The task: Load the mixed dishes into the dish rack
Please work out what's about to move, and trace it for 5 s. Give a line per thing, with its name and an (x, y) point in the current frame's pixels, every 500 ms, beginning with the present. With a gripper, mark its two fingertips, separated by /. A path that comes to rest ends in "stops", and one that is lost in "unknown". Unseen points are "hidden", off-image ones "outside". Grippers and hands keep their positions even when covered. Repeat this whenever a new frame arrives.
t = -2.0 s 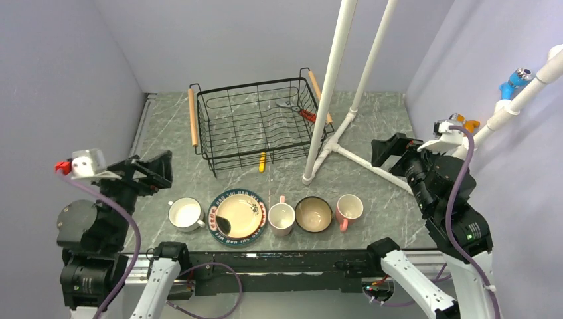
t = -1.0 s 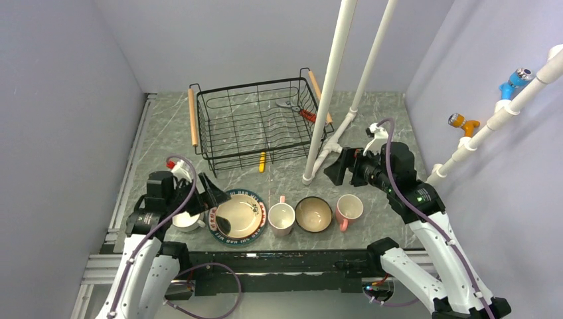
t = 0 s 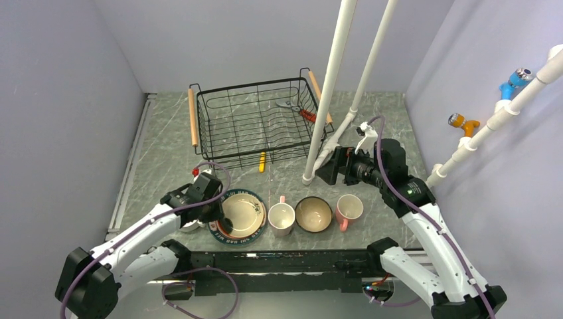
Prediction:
cream plate with dark patch: (240, 216) (242, 215) (242, 215) (245, 214) (242, 212) (239, 202) (241, 196) (245, 194) (251, 196) (311, 169) (386, 142)
robot's left gripper: (217, 217)/(223, 216) (219, 217)/(225, 215) (218, 218)/(229, 215) (224, 217)/(225, 216) (220, 213)/(220, 213) (217, 205)/(217, 205) (216, 197)/(216, 197) (220, 196)/(220, 196) (224, 194)/(227, 194) (193, 193)/(216, 190) (185, 191)/(210, 192)
robot's right gripper: (316, 171)/(337, 169) (315, 172)/(335, 170) (314, 173)/(334, 171) (312, 175)/(332, 174) (310, 178)/(329, 176) (300, 182)/(319, 178) (274, 195)/(288, 188) (260, 196)/(268, 192) (265, 192)/(266, 192) (329, 167)/(330, 167) (397, 152)/(398, 152)

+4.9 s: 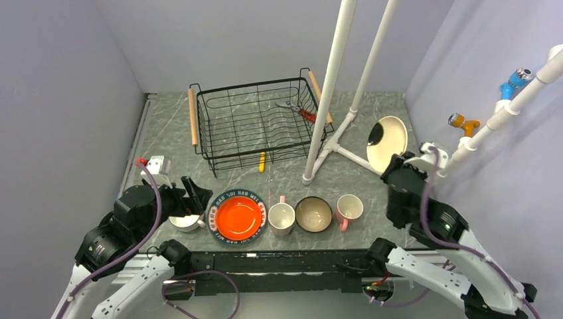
cream plate with dark patch: (387, 145) (382, 118) (363, 78) (321, 86) (299, 97) (277, 108) (275, 116) (279, 119) (281, 121) stops
robot's right gripper: (396, 154)/(397, 155) (392, 125)/(393, 125) (374, 83)/(375, 83) (330, 84)/(331, 83) (309, 93)/(309, 92) (285, 102)/(286, 102) (282, 110)/(282, 109) (285, 111)/(285, 110) (287, 114)/(288, 113) (287, 122)/(289, 113) (284, 122)/(292, 101)

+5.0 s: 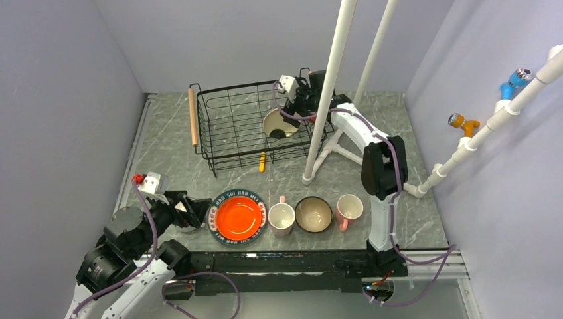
robot's left gripper: (187, 192)/(211, 199) (187, 192)/(211, 199) (187, 192)/(211, 198) (191, 203)/(216, 196) (211, 215)/(230, 209) (213, 223)/(232, 217) (218, 222)/(232, 217) (219, 226)/(229, 222) (225, 224)/(225, 224) stops
robot's right gripper: (284, 121)/(293, 99) (306, 98)/(320, 88) (348, 96)/(372, 108) (342, 150)/(362, 161) (307, 174)/(327, 175) (304, 173)/(323, 171) (304, 173)/(323, 170) (302, 172)/(321, 170) (301, 173)/(321, 170) (298, 171)/(317, 168) (292, 176)/(309, 173)

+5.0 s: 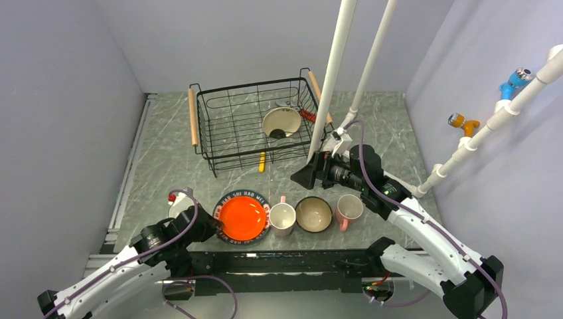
orange plate: (242, 219) (241, 212) (242, 202) (250, 196) (282, 173) (356, 156) (374, 154) (363, 131) (348, 98) (316, 94) (293, 100)
robot's left gripper: (221, 223)/(221, 223) (215, 214)/(215, 214) (216, 202)/(216, 202) (214, 203)/(227, 202) (192, 199)/(213, 198) (183, 200)/(208, 201) (183, 199)/(207, 201) (177, 200)/(199, 203) stops
robot's right gripper: (291, 176)/(309, 173) (274, 193)/(290, 184) (253, 202)/(265, 194) (255, 196)/(256, 195) (293, 172)/(294, 172) (367, 160)/(369, 160) (385, 159)/(386, 160) (380, 135)/(382, 135) (359, 100)/(361, 101) (326, 93)/(327, 92) (295, 100)/(296, 98)

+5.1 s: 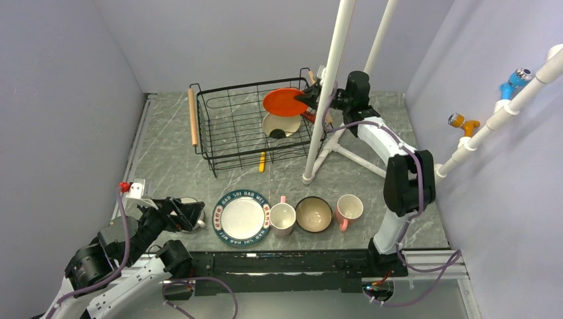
orange plate: (287, 102) (289, 110) (287, 116) (284, 121) (284, 124) (280, 125) stops
robot's left gripper: (180, 199)/(203, 202) (180, 199)/(203, 202) (181, 199)/(204, 202) (182, 199)/(205, 202) (183, 199)/(206, 202) (184, 199)/(207, 202) (184, 199)/(207, 201) (184, 198)/(208, 201) (186, 198)/(210, 201) (201, 210)/(226, 207) (207, 235)/(228, 222)
robot's right gripper: (295, 97)/(295, 96) (295, 108)/(295, 107) (294, 107)/(295, 106) (288, 115)/(288, 114) (287, 118)/(288, 117) (287, 124)/(289, 117) (282, 127)/(292, 107) (289, 113)/(306, 100) (323, 114)/(347, 115) (350, 128)/(374, 136) (338, 134)/(360, 138)

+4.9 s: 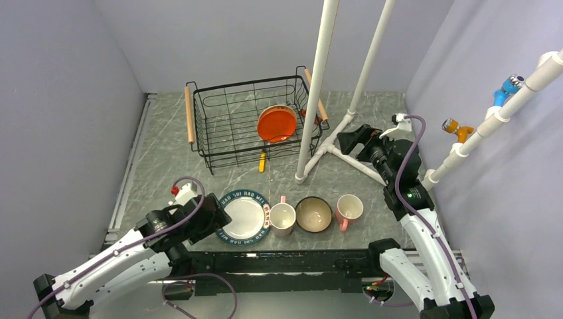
white plate with green lettered rim: (242, 218) (242, 217) (243, 215) (241, 211) (233, 206) (227, 197) (238, 190) (251, 188) (254, 190) (263, 187) (278, 177)
robot's left gripper: (207, 232)/(229, 219) (214, 237)/(228, 226) (221, 231)/(230, 224) (225, 223)/(225, 223) (212, 223)/(212, 223) (200, 211)/(200, 211) (211, 198)/(211, 198) (222, 195)/(222, 195) (224, 196)/(224, 196) (223, 200)/(227, 198) (194, 202)/(213, 194)
robot's right gripper: (339, 133)/(361, 138) (334, 137)/(355, 140) (335, 137)/(357, 140) (334, 140)/(356, 143) (332, 146)/(355, 149) (337, 145)/(362, 151) (323, 148)/(342, 150) (285, 180)/(291, 177) (276, 186)/(278, 185) (277, 191)/(277, 191) (316, 170)/(317, 169)

